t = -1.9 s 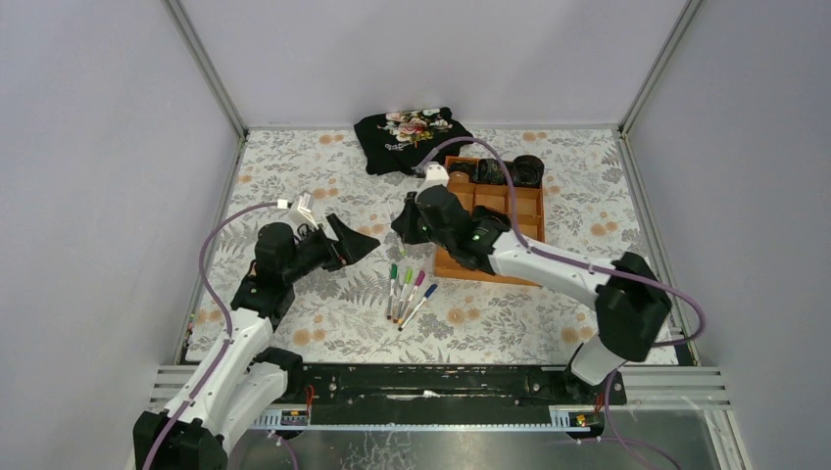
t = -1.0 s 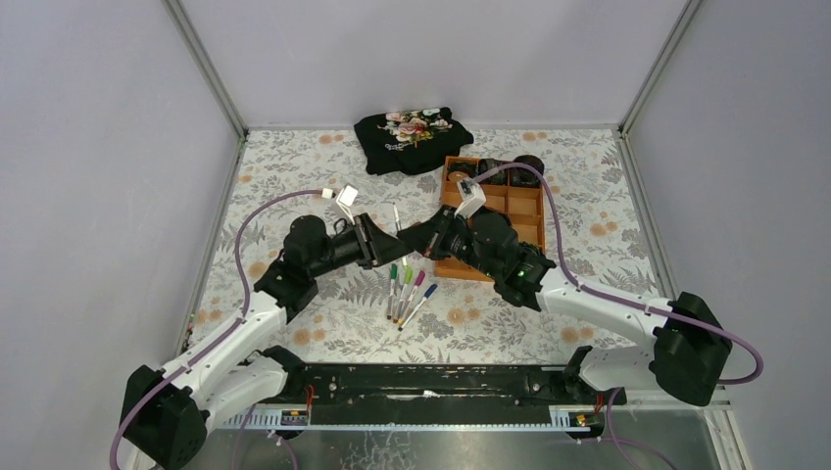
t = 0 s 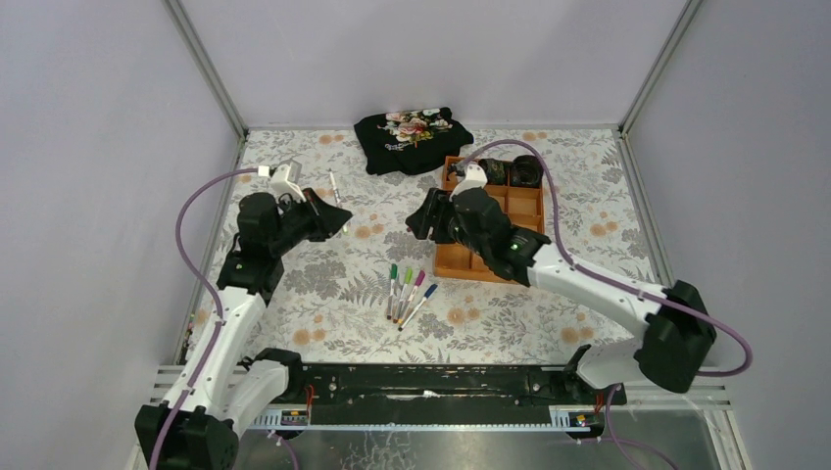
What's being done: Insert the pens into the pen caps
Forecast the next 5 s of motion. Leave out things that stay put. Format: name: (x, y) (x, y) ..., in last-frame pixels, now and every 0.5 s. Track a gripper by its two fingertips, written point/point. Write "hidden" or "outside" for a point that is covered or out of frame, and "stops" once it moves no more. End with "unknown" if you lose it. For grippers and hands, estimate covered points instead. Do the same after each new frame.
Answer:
white pen: (338, 201) (327, 199) (322, 198) (322, 197) (322, 198) (327, 202) (357, 214) (372, 217) stops
red-brown pen cap: hidden hidden hidden hidden hidden hidden (414, 222) (401, 176) (382, 170) (375, 174) (374, 174)
robot's left gripper: (351, 212)/(353, 212) (337, 211)/(339, 211) (333, 211)/(335, 211) (332, 210)/(334, 210) (332, 211)/(334, 210) (334, 213)/(336, 213) (367, 221)/(369, 222) (384, 229)/(386, 231) stops
robot's right gripper: (408, 219)/(430, 220) (404, 226)/(427, 227) (401, 223)/(419, 224) (401, 222)/(413, 222) (405, 219)/(412, 218) (408, 219)/(410, 219) (414, 218)/(416, 218) (402, 161)/(405, 161) (382, 160)/(384, 160) (371, 170)/(373, 169) (370, 167)/(372, 166)

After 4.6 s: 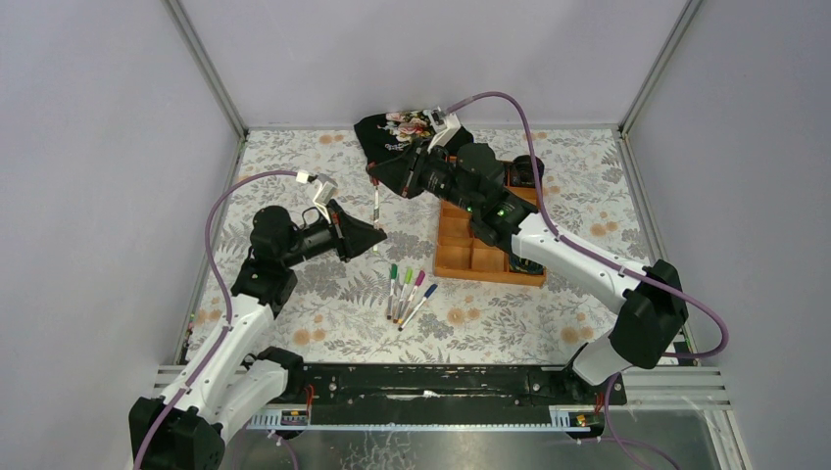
red-brown pen cap: (374, 175) (373, 173) (373, 173) (373, 174) (374, 175) (374, 175) (373, 178) (373, 186) (378, 198) stops
robot's right gripper: (371, 169)/(373, 168) (370, 167)/(372, 166) (370, 166)/(372, 166) (370, 169)/(372, 168) (371, 169)/(372, 168) (371, 169)/(372, 168) (370, 171)/(372, 171) (372, 180)/(374, 180) (379, 199)/(381, 198) (380, 197)/(392, 189) (366, 194)/(366, 194)

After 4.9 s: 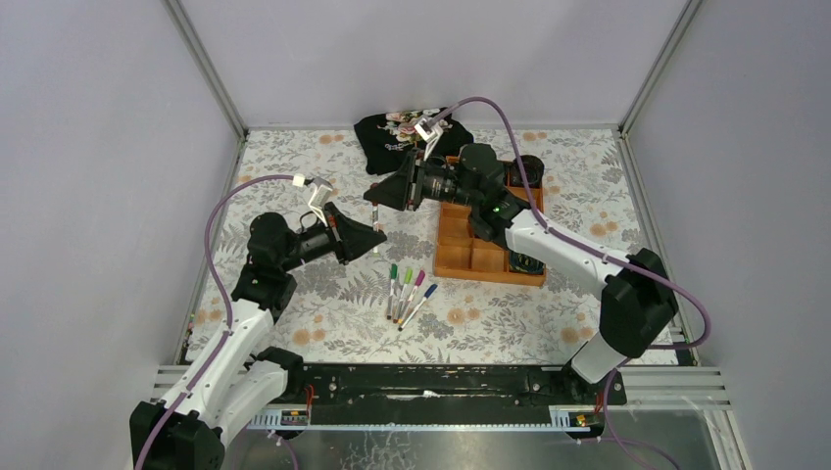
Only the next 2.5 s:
white pen: (375, 222) (380, 231) (386, 241) (371, 262) (374, 280) (380, 293)
red-brown pen cap: (374, 195) (383, 204) (391, 213) (369, 236) (369, 255) (373, 270)
robot's left gripper: (386, 232)/(387, 234) (389, 240)/(390, 241) (394, 251)/(394, 252) (378, 255)/(379, 255) (371, 298)/(381, 295) (329, 235)/(357, 221)
robot's right gripper: (365, 193)/(368, 191) (374, 203)/(374, 203) (381, 218)/(381, 218) (419, 241)/(444, 234) (491, 236)/(525, 240) (544, 224)/(578, 238)

